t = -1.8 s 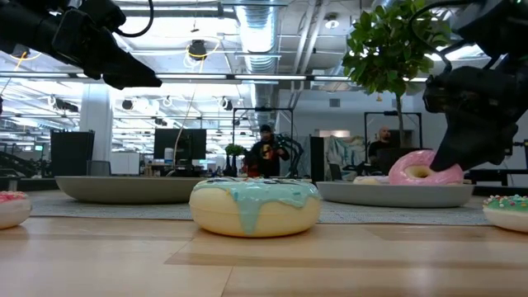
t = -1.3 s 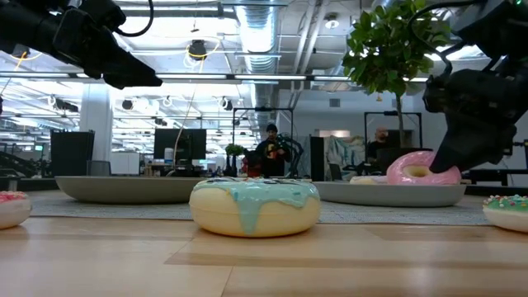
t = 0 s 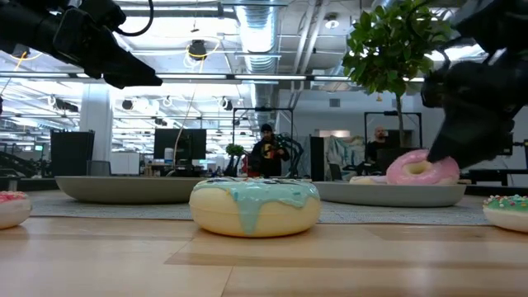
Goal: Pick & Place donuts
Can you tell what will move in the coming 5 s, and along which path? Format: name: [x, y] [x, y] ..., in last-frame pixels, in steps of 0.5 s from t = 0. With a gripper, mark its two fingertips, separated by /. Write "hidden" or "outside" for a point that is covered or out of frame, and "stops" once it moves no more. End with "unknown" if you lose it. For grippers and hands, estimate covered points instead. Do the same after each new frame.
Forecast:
robot's left gripper: [162, 81]/[155, 72] [162, 81]/[155, 72] [162, 81]/[155, 72] [162, 79]/[152, 68] [163, 72]/[149, 57] [169, 71]/[154, 56] [185, 54]/[167, 36] [199, 50]/[182, 32] [203, 38]/[188, 11] [224, 58]/[214, 39] [241, 81]/[246, 61]
robot's right gripper: [429, 163]/[434, 178] [429, 160]/[434, 172] [436, 161]/[442, 169] [420, 134]/[423, 142] [420, 91]/[407, 108] [443, 38]/[415, 70] [458, 38]/[424, 65] [479, 9]/[442, 41] [513, 11]/[464, 46] [519, 9]/[467, 45] [520, 9]/[467, 45]

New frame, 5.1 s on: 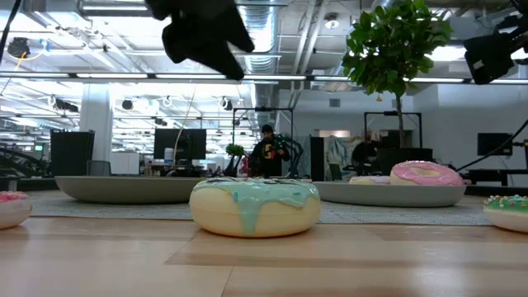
light blue frosted donut: [255, 207] [255, 207] [255, 207] [255, 207] [255, 207] [255, 207] [257, 206] [266, 198] [274, 191] [284, 171] [293, 134]
robot's left gripper: [245, 77]/[254, 52] [236, 96]/[251, 62] [235, 128]/[251, 100] [241, 172]/[256, 162] [241, 182]/[255, 178] [242, 182]/[256, 175] [236, 209]/[252, 206] [241, 208]/[254, 207] [264, 181]/[271, 180] [287, 164]/[292, 163] [302, 103]/[306, 104]
robot's right gripper: [520, 9]/[467, 45] [522, 9]/[468, 45] [526, 5]/[471, 43] [526, 4]/[471, 42] [526, 5]/[471, 43] [526, 5]/[471, 43] [526, 5]/[471, 43] [526, 4]/[471, 42] [526, 4]/[471, 42] [526, 4]/[471, 42] outside/[470, 26]

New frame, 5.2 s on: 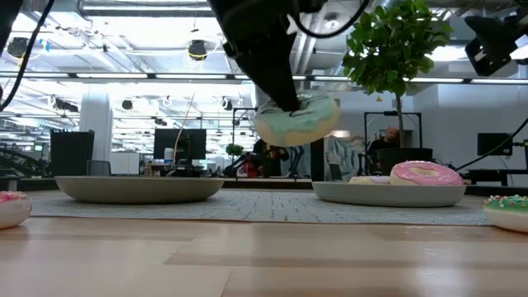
light blue frosted donut: [297, 119] [288, 126] [279, 126] [265, 97] [251, 61] stops
robot's left gripper: [294, 113]/[297, 115] [288, 118]/[290, 121] [279, 116]/[280, 121] [265, 63]/[265, 66] [253, 52]/[253, 56] [250, 52]/[250, 56] [250, 52]/[250, 56] [251, 52]/[251, 55] stops
robot's right gripper: outside/[469, 22] outside/[460, 16] outside/[428, 38] [373, 44]/[364, 77] [311, 36]/[313, 66] [290, 31]/[290, 65] [286, 38]/[287, 71] [273, 41]/[276, 72] [265, 40]/[269, 69] [266, 49]/[269, 64] [267, 53]/[268, 60]

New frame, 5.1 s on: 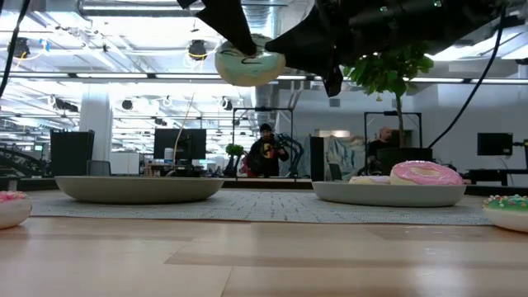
light blue frosted donut: [250, 60] [251, 68] [254, 81] [270, 92] [320, 125] [343, 143] [353, 150] [365, 161] [359, 169] stops
robot's left gripper: [254, 49]/[254, 53] [254, 46]/[254, 54] [229, 42]/[230, 54] [175, 20]/[183, 35] [129, 50]/[135, 62] [119, 66]/[125, 75] [132, 87]/[133, 94] [138, 91]/[135, 93] [138, 97]/[134, 99] stops
robot's right gripper: [267, 53]/[268, 60] [267, 54]/[268, 61] [269, 69]/[271, 75] [284, 78]/[285, 84] [329, 106]/[332, 111] [350, 127]/[353, 132] [357, 133]/[361, 137] [364, 141]/[369, 145] [362, 158]/[366, 162] stops

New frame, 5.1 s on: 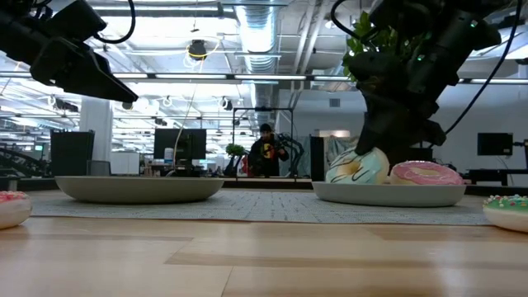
robot's left gripper: [138, 97]/[134, 98] [138, 98]/[133, 100] [138, 98]/[133, 100] [137, 98]/[133, 100] [138, 98]/[133, 100] [137, 100]/[131, 100] [137, 100]/[131, 101] [137, 100]/[131, 100] [135, 102]/[125, 101] stops
robot's right gripper: [359, 156]/[370, 165] [355, 153]/[373, 167] [356, 153]/[371, 166] [360, 154]/[373, 164] [366, 135]/[378, 140] [376, 109]/[382, 115] [454, 95]/[444, 108] [451, 89]/[439, 104] [462, 76]/[447, 101] [493, 59]/[479, 96] outside

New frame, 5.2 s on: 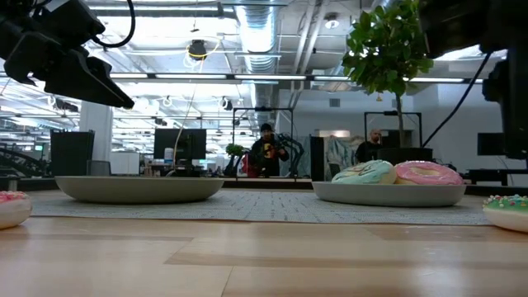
robot's right gripper: [526, 135]/[517, 158] [519, 131]/[502, 156] [510, 134]/[494, 158] outside/[505, 161] outside/[518, 163] outside outside outside/[526, 217] outside/[526, 225] outside outside/[517, 199]

